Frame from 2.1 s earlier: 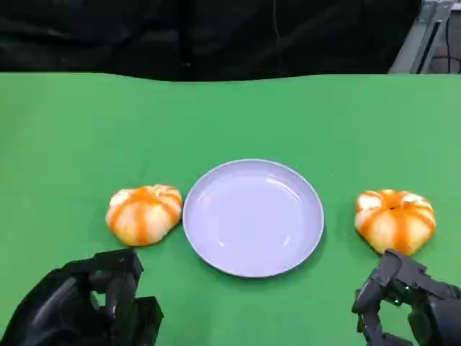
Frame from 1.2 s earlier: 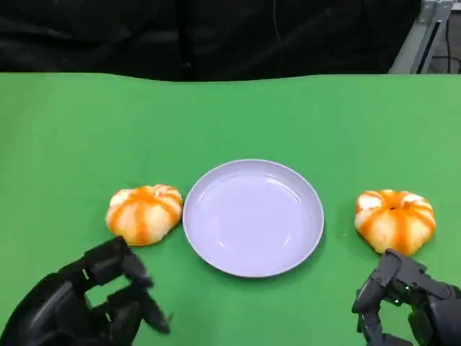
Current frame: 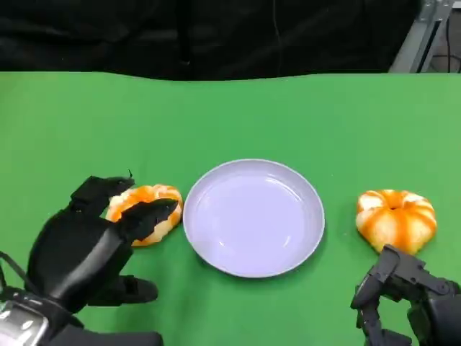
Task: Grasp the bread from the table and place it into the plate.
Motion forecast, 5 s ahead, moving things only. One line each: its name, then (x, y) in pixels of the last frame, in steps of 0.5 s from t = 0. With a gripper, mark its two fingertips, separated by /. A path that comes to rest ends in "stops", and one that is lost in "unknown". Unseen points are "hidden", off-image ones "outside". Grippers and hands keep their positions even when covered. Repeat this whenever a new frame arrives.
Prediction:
round bread with orange stripes: (144, 214) (144, 214) (144, 214) (144, 214) (144, 214) (147, 213) (150, 211) (151, 204) (147, 188) (154, 172) (209, 169)
left: (157, 292)/(177, 203) (156, 265)/(166, 187) (157, 260)/(161, 188) (158, 256)/(157, 189) (159, 252)/(152, 190) (162, 247)/(158, 192) (165, 242)/(163, 193) (166, 230)/(164, 187) (162, 210)/(157, 169) (168, 192)/(162, 153) (217, 195)/(217, 151)

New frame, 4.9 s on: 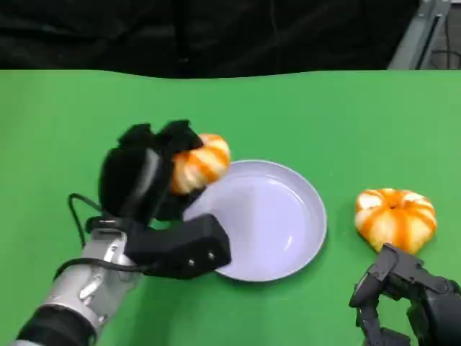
round bread with orange stripes: (196, 164) (262, 190) (259, 209) (251, 220) (249, 222) (249, 223) (249, 223) (249, 223) (249, 223) (256, 223) (249, 223)
left: (205, 189)/(202, 145) (265, 221)/(274, 174) (258, 241)/(273, 195) (238, 250)/(266, 192) (239, 243)/(263, 173) (250, 224)/(267, 163) (226, 215)/(250, 188) (189, 196)/(218, 209) (190, 196)/(218, 209) (130, 335)/(139, 322) (130, 337)/(133, 326)
right: (363, 306)/(352, 306) (358, 306)/(344, 306) (356, 306)/(342, 305) (356, 306)/(342, 304) (357, 305)/(344, 303) (358, 305)/(344, 303) (357, 306)/(343, 305) (358, 306)/(344, 306) (358, 307)/(344, 306) (361, 300)/(348, 298) (360, 311)/(348, 310)

